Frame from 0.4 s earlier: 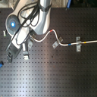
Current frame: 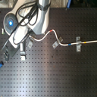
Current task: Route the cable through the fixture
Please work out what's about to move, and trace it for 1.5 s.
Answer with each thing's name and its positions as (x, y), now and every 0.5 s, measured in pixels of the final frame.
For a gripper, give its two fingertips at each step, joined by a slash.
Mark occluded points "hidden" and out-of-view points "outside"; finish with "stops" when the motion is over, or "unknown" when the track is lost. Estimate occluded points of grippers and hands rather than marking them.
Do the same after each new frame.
robot's right gripper: (28, 35)/(29, 34) (28, 37)/(29, 37) (29, 40)/(30, 39) (29, 41)/(30, 40)

